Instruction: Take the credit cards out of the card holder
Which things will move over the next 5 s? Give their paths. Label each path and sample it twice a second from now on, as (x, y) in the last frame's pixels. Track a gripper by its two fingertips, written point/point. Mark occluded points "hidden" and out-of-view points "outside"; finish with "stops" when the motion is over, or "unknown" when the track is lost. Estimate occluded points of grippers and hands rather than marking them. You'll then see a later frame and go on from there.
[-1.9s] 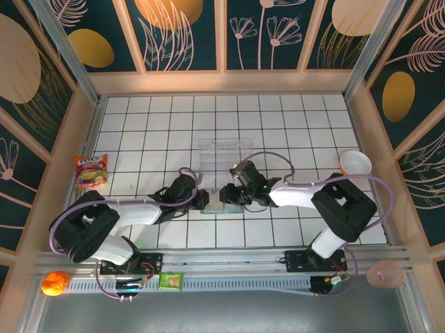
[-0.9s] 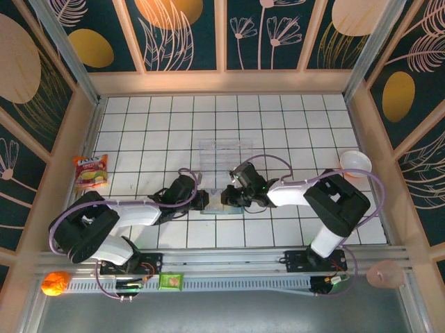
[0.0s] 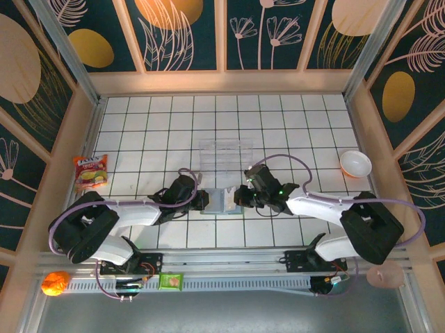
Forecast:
white patterned credit card: (230, 198) (227, 184) (217, 177) (215, 175) (212, 176) (214, 174) hidden hidden hidden hidden hidden
robot's left gripper: (207, 198)/(207, 198) (202, 186)/(211, 188) (203, 181)/(208, 184) (206, 181)/(208, 183) (207, 180)/(208, 181) (209, 178)/(209, 178) (227, 155)/(227, 155) (231, 140)/(231, 140) (238, 138)/(238, 138) (239, 153)/(239, 153) (240, 150)/(240, 150)
robot's right gripper: (235, 199)/(235, 199) (233, 185)/(233, 185) (225, 178)/(225, 178) (223, 176)/(223, 176) (220, 178)/(220, 178) (220, 178)/(220, 178) (246, 174)/(247, 173) (261, 171)/(262, 171) (271, 171)/(273, 171) stops

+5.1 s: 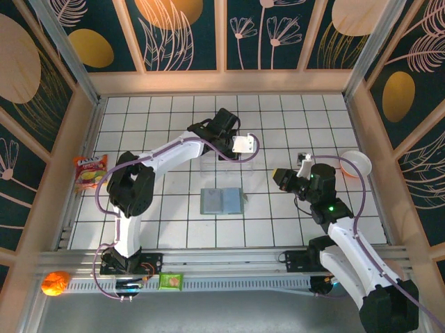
robot's left gripper: (240, 150)/(240, 150) (238, 150)/(238, 150) (238, 150)/(238, 150) (238, 151)/(238, 151) (238, 147)/(238, 152) (240, 133)/(242, 139) (222, 87)/(236, 96) (169, 149)/(192, 146) (157, 165)/(178, 159) (167, 171)/(184, 168) (197, 195)/(200, 194)
robot's right gripper: (273, 171)/(274, 172) (273, 172)/(275, 172) (274, 171)/(275, 172) (274, 171)/(275, 172) (274, 171)/(276, 172) (273, 171)/(276, 172) (255, 176)/(261, 178) (215, 197)/(226, 193) (204, 204)/(214, 198) (213, 201)/(213, 201) (215, 198)/(215, 198)

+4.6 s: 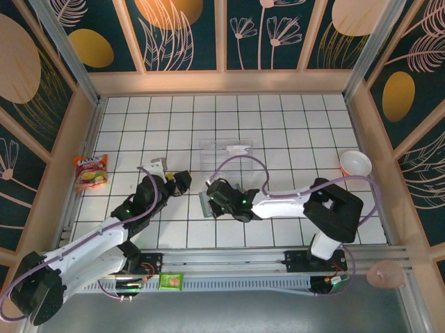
robot's left gripper: (172, 175)/(187, 172) (200, 197)/(202, 197) (209, 202)/(209, 202) (210, 202)/(210, 202) (215, 201)/(215, 201) (242, 203)/(243, 203) (226, 185)/(231, 187) (201, 202)/(206, 203) (203, 199)/(206, 200) (209, 194)/(214, 195) (207, 195)/(213, 196)
robot's right gripper: (214, 201)/(214, 200) (215, 198)/(215, 198) (216, 199)/(216, 199) (239, 194)/(249, 194) (223, 184)/(230, 183) (242, 186)/(249, 186) (240, 187)/(246, 188) (224, 198)/(226, 197) (234, 205)/(237, 205) (220, 194)/(225, 194) (220, 200)/(224, 201)

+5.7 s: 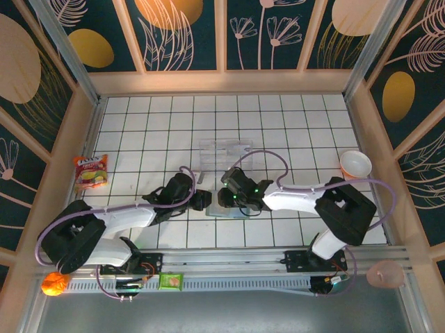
white patterned credit card: (219, 203) (219, 203) (219, 203) (221, 203) (228, 196) (235, 190) (238, 183) (230, 181) (230, 178) (227, 179) (226, 179)
robot's left gripper: (207, 196)/(211, 196) (217, 198)/(217, 198) (213, 200)/(213, 200) (216, 201)/(216, 201) (217, 202)/(217, 202) (217, 202)/(217, 202) (213, 187)/(221, 190) (220, 181)/(223, 184) (221, 179)/(223, 182) stops
robot's right gripper: (222, 198)/(228, 198) (224, 196)/(229, 196) (226, 202)/(231, 202) (227, 202)/(230, 202) (230, 201)/(230, 201) (243, 198)/(244, 198) (244, 183)/(244, 183) (236, 181)/(236, 181) (236, 179)/(236, 179) (234, 179)/(234, 179) (231, 180)/(231, 179)

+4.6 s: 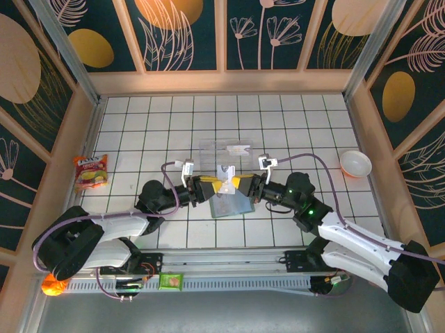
white patterned credit card: (226, 180) (226, 179) hidden hidden hidden hidden hidden hidden hidden (241, 150) (241, 150)
robot's left gripper: (220, 181)/(221, 183) (223, 180)/(223, 180) (240, 146)/(240, 146) (240, 136)/(240, 136) (237, 147)/(237, 147) (236, 149)/(236, 149) (237, 149)/(237, 149) (237, 150)/(237, 150) (236, 133)/(238, 142) (194, 108)/(211, 114) (189, 178)/(199, 178)
robot's right gripper: (233, 179)/(233, 179) (232, 179)/(233, 179) (256, 176)/(260, 176) (265, 177)/(269, 178) (269, 175)/(273, 176) (269, 176)/(272, 177) (268, 176)/(272, 177) (267, 176)/(271, 177) (264, 176)/(270, 178) (236, 192)/(245, 191) (230, 202)/(240, 200)

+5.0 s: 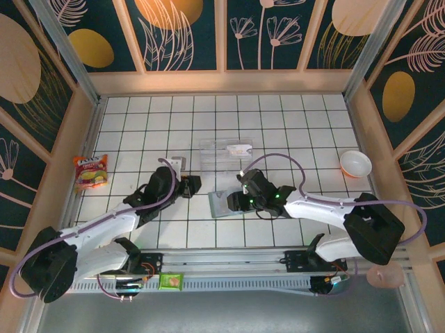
robot's left gripper: (189, 177)/(199, 178) (204, 197)/(212, 199) (212, 199)/(217, 200) (219, 198)/(223, 199) (220, 199)/(220, 199) (222, 198)/(222, 198) (223, 198)/(223, 198) (227, 197)/(227, 197) (227, 198)/(227, 198) (226, 194)/(226, 194) (222, 198)/(222, 198)
robot's right gripper: (230, 202)/(240, 200) (225, 201)/(236, 200) (219, 202)/(228, 200) (233, 192)/(243, 192) (239, 202)/(251, 199) (262, 190)/(274, 190) (238, 194)/(247, 193) (229, 201)/(238, 199) (230, 204)/(238, 202) (236, 203)/(236, 203) (236, 200)/(236, 200)

